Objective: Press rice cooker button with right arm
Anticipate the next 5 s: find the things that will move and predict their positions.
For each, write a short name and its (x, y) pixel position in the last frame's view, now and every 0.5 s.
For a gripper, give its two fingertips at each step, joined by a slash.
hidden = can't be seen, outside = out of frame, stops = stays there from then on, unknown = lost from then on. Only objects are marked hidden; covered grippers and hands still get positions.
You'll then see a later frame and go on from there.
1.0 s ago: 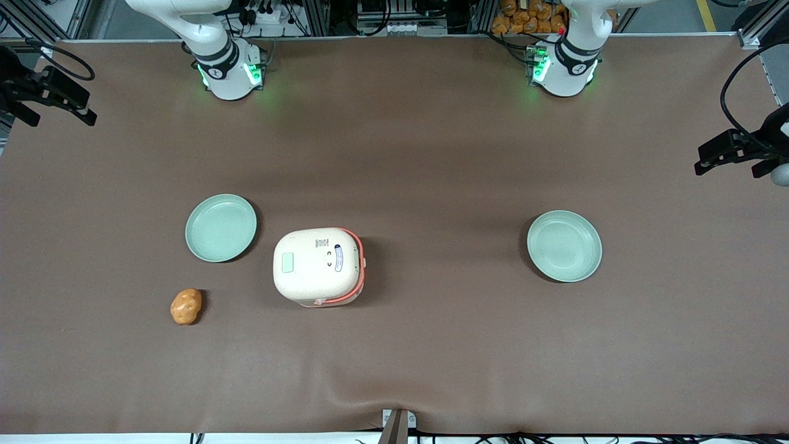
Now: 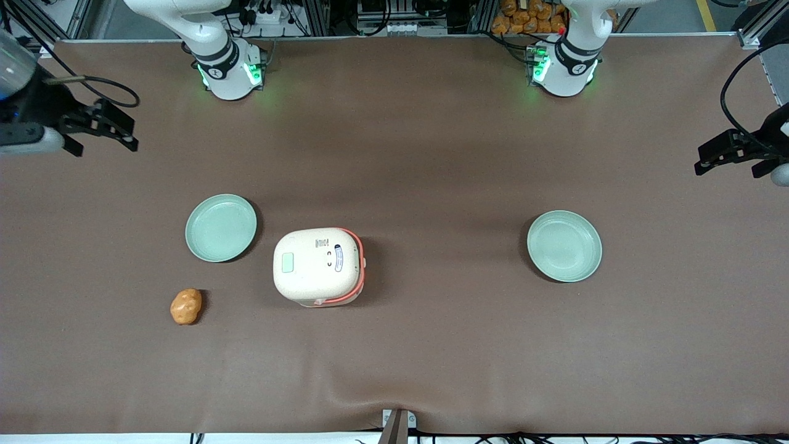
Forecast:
gripper: (85, 153)/(136, 148) (148, 179)/(181, 176) (202, 203)/(207, 202) (219, 223)/(219, 223) (249, 244)/(250, 244) (272, 263)/(272, 263) (287, 261)/(287, 261) (290, 259)/(291, 259) (288, 260)/(289, 260) (289, 261)/(289, 261) (275, 258)/(292, 257)

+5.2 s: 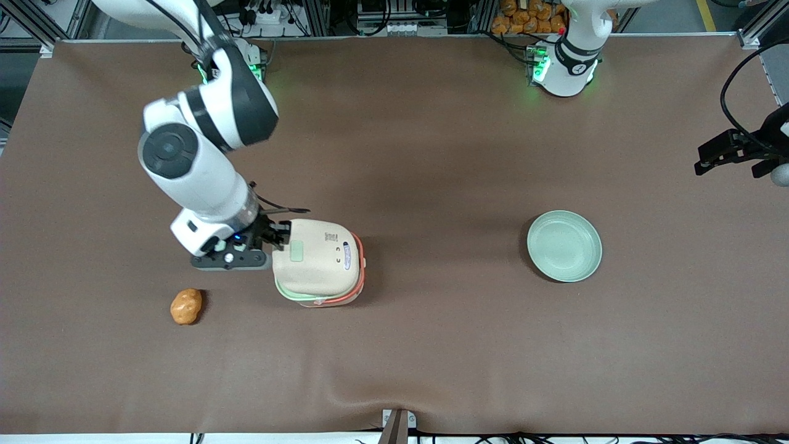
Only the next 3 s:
gripper: (262, 247)/(282, 247) (168, 203)/(214, 207) (109, 159)/(158, 166) (47, 132)/(99, 134) (54, 121)/(103, 123) (49, 124)/(99, 124) (36, 119)/(88, 119)

